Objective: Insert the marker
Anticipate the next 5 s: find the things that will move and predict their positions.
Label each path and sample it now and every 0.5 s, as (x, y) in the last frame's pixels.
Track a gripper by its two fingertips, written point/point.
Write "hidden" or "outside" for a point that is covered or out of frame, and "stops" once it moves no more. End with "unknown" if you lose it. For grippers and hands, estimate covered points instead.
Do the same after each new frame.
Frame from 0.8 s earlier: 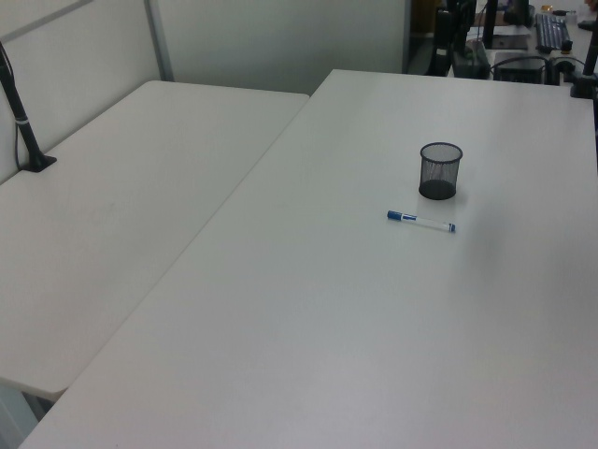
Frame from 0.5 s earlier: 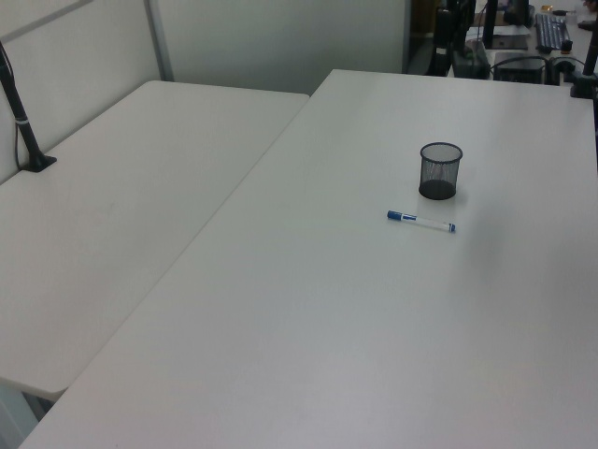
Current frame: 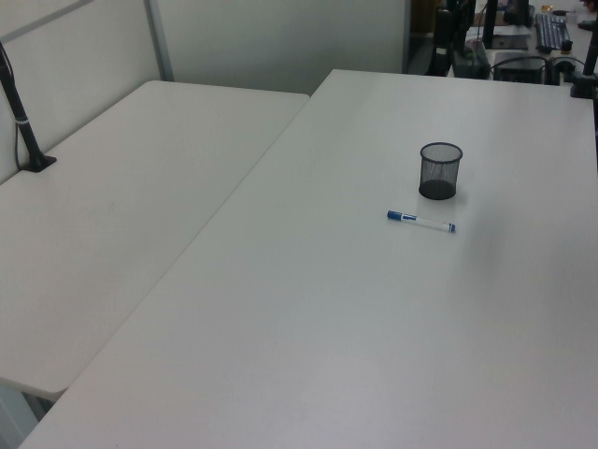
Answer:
blue and white marker: (421, 222) (421, 222) (421, 222) (421, 222) (421, 222) (421, 222) (420, 224) (407, 191) (427, 124) (447, 102) (439, 118)
gripper: (457, 52)/(442, 66) (457, 52)/(442, 66) (446, 77)/(443, 95) (417, 139)/(409, 162) (405, 182)/(393, 201) (398, 203)/(386, 220) (394, 216)/(388, 223) (383, 199)/(379, 203) (401, 93)/(396, 96) (431, 77)/(427, 79) (417, 100)/(413, 103)

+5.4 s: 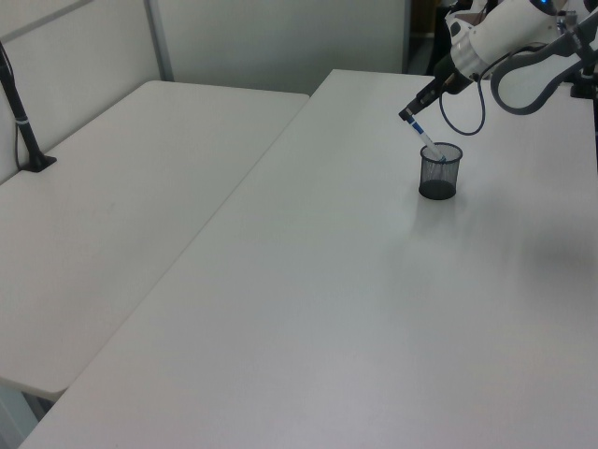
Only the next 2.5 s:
blue and white marker: (425, 138) (426, 139) (440, 162) stops
gripper: (406, 115)/(403, 118) (408, 114)/(402, 120) (415, 100)/(402, 113) (437, 59)/(419, 72) (470, 40)/(453, 52) (453, 51)/(436, 63)

